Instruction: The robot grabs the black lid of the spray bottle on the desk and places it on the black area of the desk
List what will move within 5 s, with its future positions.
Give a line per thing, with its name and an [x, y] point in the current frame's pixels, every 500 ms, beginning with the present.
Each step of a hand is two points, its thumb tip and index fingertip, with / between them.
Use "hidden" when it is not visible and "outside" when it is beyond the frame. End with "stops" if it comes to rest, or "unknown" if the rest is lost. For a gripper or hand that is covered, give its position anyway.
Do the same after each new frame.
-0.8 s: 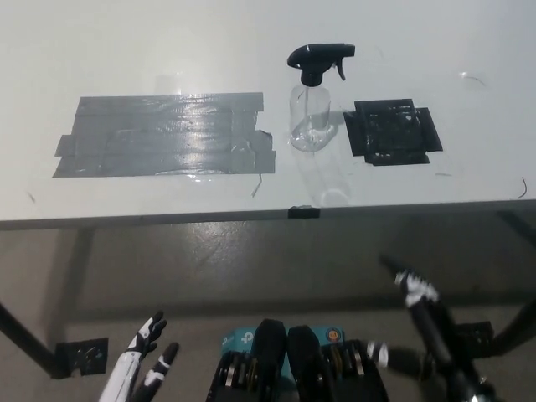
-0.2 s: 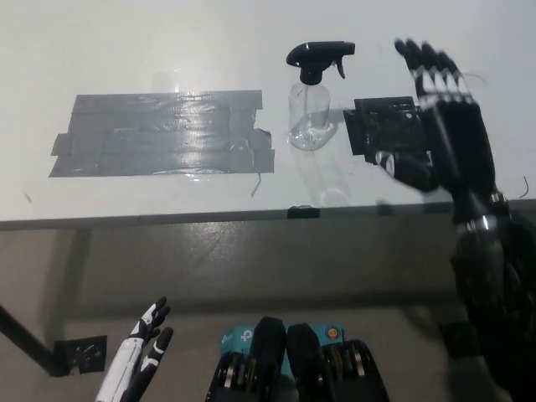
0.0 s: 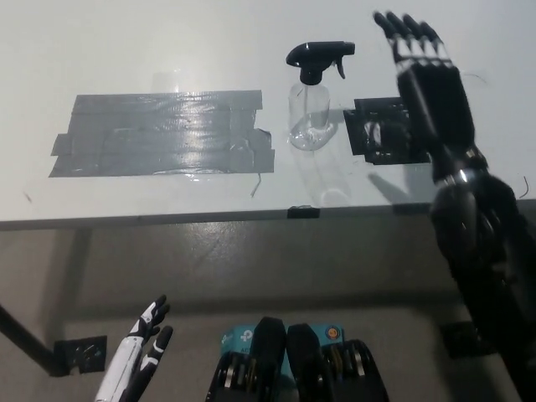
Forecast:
left robot hand: [170, 327]/[164, 296] [172, 327]/[165, 295] [175, 328]/[166, 294] [180, 328]/[171, 293] [183, 327]/[175, 292] [184, 324]/[176, 289] [185, 322]/[178, 286] [185, 321]/[181, 285] [186, 318]/[182, 281] [189, 317]/[184, 279] [192, 316]/[186, 278]
right robot hand: [365, 126]/[375, 13] [340, 106]/[337, 3] [326, 102]/[313, 5] [323, 99]/[296, 5] [326, 97]/[295, 6] [335, 94]/[309, 12] [346, 96]/[322, 20] [348, 97]/[326, 18] [339, 86]/[317, 4] [331, 78]/[312, 0] [330, 78]/[316, 8]

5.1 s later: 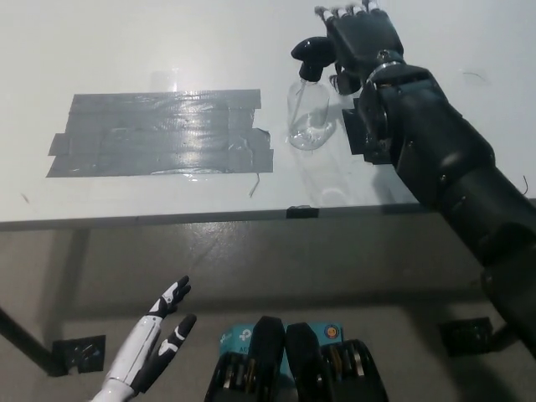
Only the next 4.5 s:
black spray bottle lid with tube: [319, 57] [314, 49] [320, 20] hidden [513, 112] stops
left robot hand: [193, 316]/[187, 277] [198, 317]/[193, 278] [200, 317]/[195, 278] [200, 318]/[195, 279] [202, 318]/[195, 279] [205, 318]/[196, 277] [204, 310]/[196, 270] [198, 309]/[192, 272] [190, 324]/[186, 289] [188, 330]/[184, 295]
right robot hand: [331, 78]/[317, 10] [326, 58]/[318, 15] [336, 21]/[330, 7] outside [393, 8]/[399, 0] [369, 32]/[393, 0] [356, 131]/[403, 60] [360, 262]/[405, 170] [360, 341]/[381, 253] [358, 356]/[372, 266]

